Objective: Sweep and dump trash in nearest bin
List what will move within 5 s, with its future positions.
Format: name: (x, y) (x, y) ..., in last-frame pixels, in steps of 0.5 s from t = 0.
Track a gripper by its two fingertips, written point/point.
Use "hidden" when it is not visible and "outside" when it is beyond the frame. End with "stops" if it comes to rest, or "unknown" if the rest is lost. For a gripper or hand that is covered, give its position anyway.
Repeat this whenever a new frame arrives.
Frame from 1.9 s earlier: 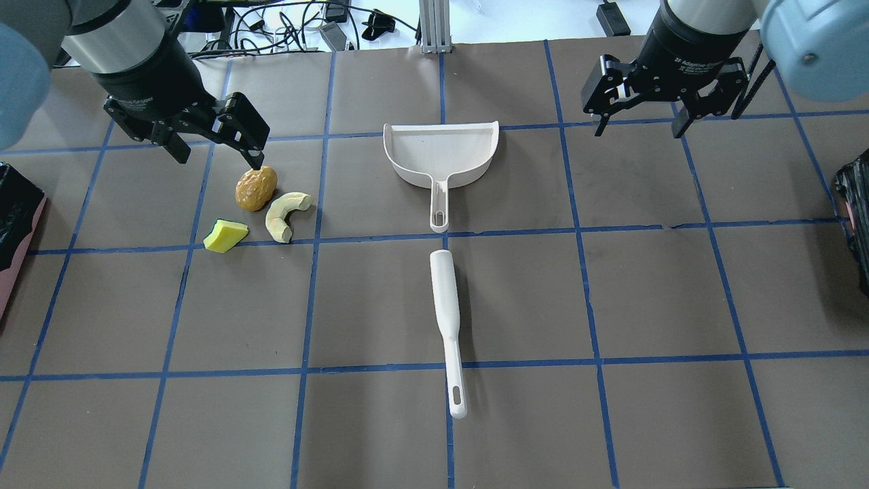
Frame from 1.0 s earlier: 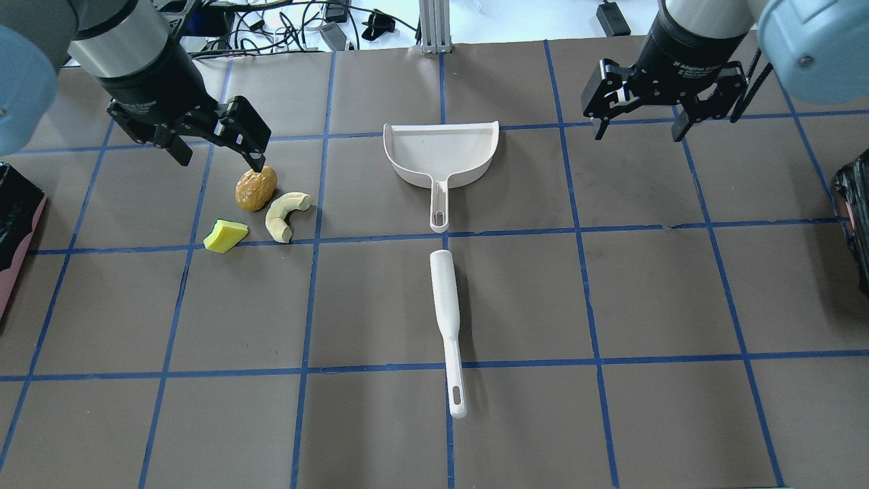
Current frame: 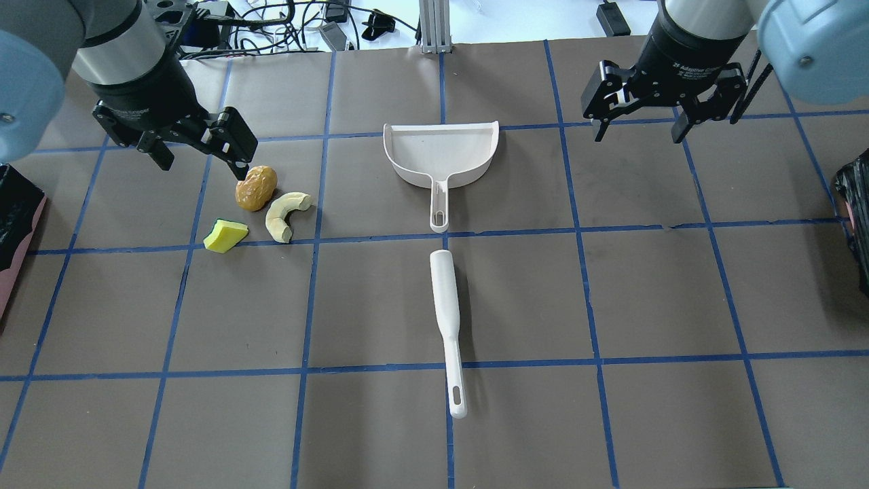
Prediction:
robot's left gripper: (176, 167)/(244, 176) (177, 167)/(244, 177) (177, 167)/(244, 176) (182, 153)/(248, 162) (175, 138)/(241, 149) (202, 118)/(263, 125) (262, 111)/(317, 112) (334, 124)/(387, 123) (381, 153)/(429, 151) (412, 183)/(454, 183) (419, 206)/(463, 208)
robot's right gripper: (600, 135)/(672, 137) (600, 136)/(672, 138) (600, 136)/(672, 138) (598, 145)/(669, 147) (538, 219)/(604, 218) (474, 284)/(535, 278) (451, 337)/(507, 329) (444, 362)/(499, 355) (436, 380)/(490, 373) (439, 382)/(482, 377) (444, 381)/(475, 377)

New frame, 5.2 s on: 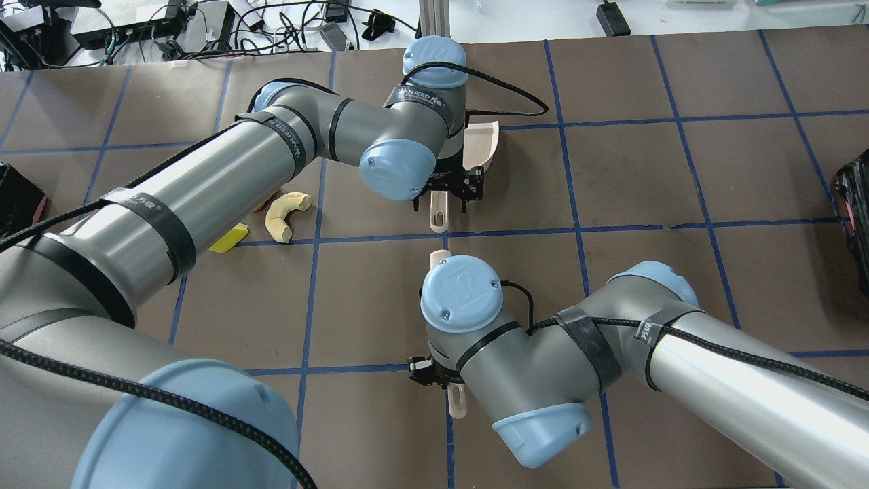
white dustpan: (440, 159) (441, 159) (444, 157) (428, 147) (369, 137) (308, 128) (230, 136) (165, 157) (119, 193) (119, 215) (136, 232)
white hand brush: (448, 327) (448, 328) (448, 330) (451, 330) (459, 323) (465, 316) (429, 307) (392, 298) (356, 289) (323, 289) (294, 287)
robot's left gripper: (421, 208)/(464, 210) (429, 208)/(457, 209) (434, 210)/(451, 211) (403, 192)/(421, 195) (316, 161)/(332, 169) (235, 152)/(247, 163) (147, 153)/(155, 166) (45, 171)/(50, 185) (19, 212)/(21, 226) (18, 217)/(16, 234) (50, 225)/(47, 242)
robot's right gripper: (444, 381)/(473, 379) (448, 382)/(464, 381) (446, 384)/(462, 384) (446, 385)/(462, 385) (447, 377)/(463, 380) (436, 362)/(450, 371) (403, 343)/(415, 354) (346, 325)/(357, 336) (320, 322)/(330, 333) (287, 320)/(298, 330) (257, 318)/(268, 328)

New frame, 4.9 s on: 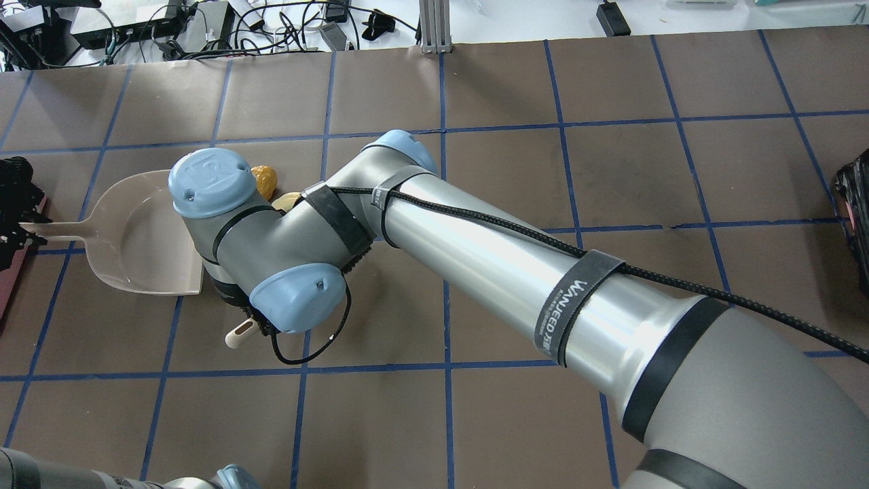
white dustpan: (139, 232) (121, 231) (128, 225) (141, 207) (154, 189) (153, 190) (136, 201) (116, 208) (101, 229) (106, 241) (121, 230)
white hand brush: (296, 287) (284, 289) (278, 289) (277, 289) (277, 289) (277, 289) (277, 289) (277, 289) (277, 289) (276, 289) (269, 285)
robot's left gripper: (51, 224)/(47, 241) (31, 226)/(28, 243) (45, 224)/(43, 241) (60, 215)/(59, 231) (72, 208)/(75, 224) (78, 199)/(79, 216) (56, 207)/(56, 224) (27, 214)/(26, 230) (12, 218)/(7, 234) (23, 209)/(14, 224) (30, 201)/(22, 216)
robot's right gripper: (260, 318)/(271, 328) (247, 321)/(258, 331) (241, 322)/(253, 331) stops

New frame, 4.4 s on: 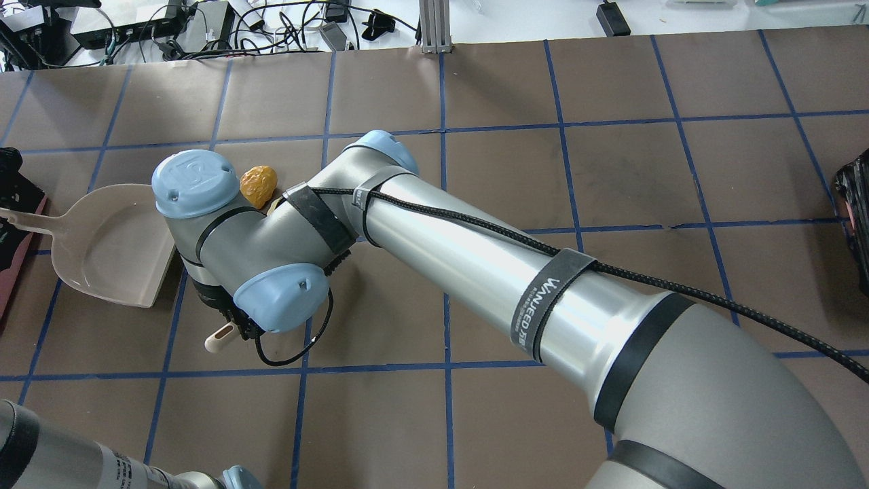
white dustpan: (103, 243) (118, 233) (133, 222) (144, 215) stops
white hand brush: (277, 289) (271, 286) (264, 282) (258, 278) (252, 273) (245, 262) (227, 257) (202, 260) (194, 265) (238, 238) (300, 176)
golden-brown bread roll: (255, 187) (255, 187) (255, 187) (255, 187) (255, 186) (251, 181) (246, 172) (241, 163) (239, 162) hidden (239, 162)
pale curved bread piece: (285, 215) hidden hidden hidden hidden hidden hidden (243, 192) (243, 192) hidden (243, 192)
robot's left gripper: (26, 213)/(17, 228) (24, 202)/(15, 217) (56, 195)/(49, 209) (62, 194)/(55, 208) stops
robot's right gripper: (239, 323)/(250, 333) (237, 323)/(248, 332) (228, 316)/(240, 326) (223, 310)/(234, 320) (215, 304)/(227, 313) (219, 299)/(232, 306) (208, 292)/(223, 295) (193, 309)/(209, 308) (184, 318)/(201, 318) (217, 289)/(233, 292) (277, 226)/(291, 229)

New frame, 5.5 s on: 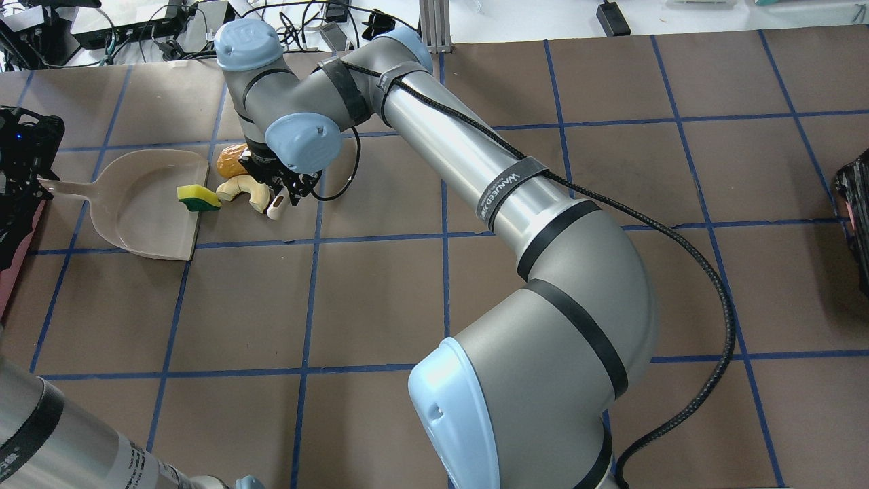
white dustpan: (140, 202) (150, 199) (151, 198) (152, 198) (154, 198) (156, 196) (129, 193) (71, 184) (16, 172) (2, 169) hidden
white hand brush: (307, 149) (280, 172) (243, 189) (205, 205) (184, 205) (217, 183) (314, 208) (388, 269) (430, 314) (438, 324) (446, 327)
golden-brown bread roll: (239, 162) (237, 164) hidden hidden hidden (185, 160) (157, 158) (102, 146) (44, 131) (5, 127) hidden
pale curved bread piece: (243, 192) (241, 194) (213, 202) (183, 210) (166, 215) (166, 215) (145, 216) (90, 209) (31, 198) (1, 200) hidden
yellow-green sponge piece: (198, 198) (198, 197) (181, 210) (162, 224) (152, 233) (157, 233) (133, 232) (75, 225) (18, 216) hidden hidden
robot's left gripper: (59, 182)/(53, 196) (68, 177)/(63, 192) (70, 176)/(65, 191) (71, 177)/(65, 191) (73, 179)/(67, 193) (80, 176)/(74, 190) (49, 180)/(44, 195) outside outside outside outside
robot's right gripper: (283, 196)/(296, 201) (271, 223)/(285, 224) (242, 248)/(256, 246) (207, 266)/(222, 262) (165, 265)/(182, 265) (191, 236)/(208, 239) (288, 262)/(304, 265) (376, 321)/(392, 322) (418, 369)/(434, 369) (430, 378)/(446, 378) (440, 381)/(456, 381)

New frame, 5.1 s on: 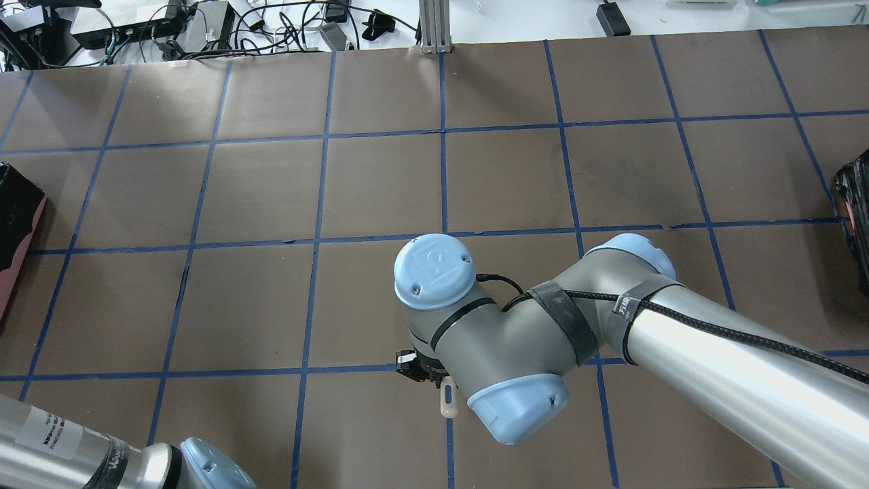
white dustpan: hidden hidden hidden hidden hidden hidden hidden hidden (0, 118) (18, 79) (58, 49)
robot's right gripper: (441, 381)/(457, 381) (440, 382)/(456, 383) (440, 385)/(456, 386) (438, 382)/(459, 384) (423, 369)/(470, 372) (406, 290)/(464, 290) (414, 201)/(485, 199) (526, 159)/(603, 154) (560, 156)/(639, 151) (589, 122)/(670, 120) (593, 127)/(673, 122)

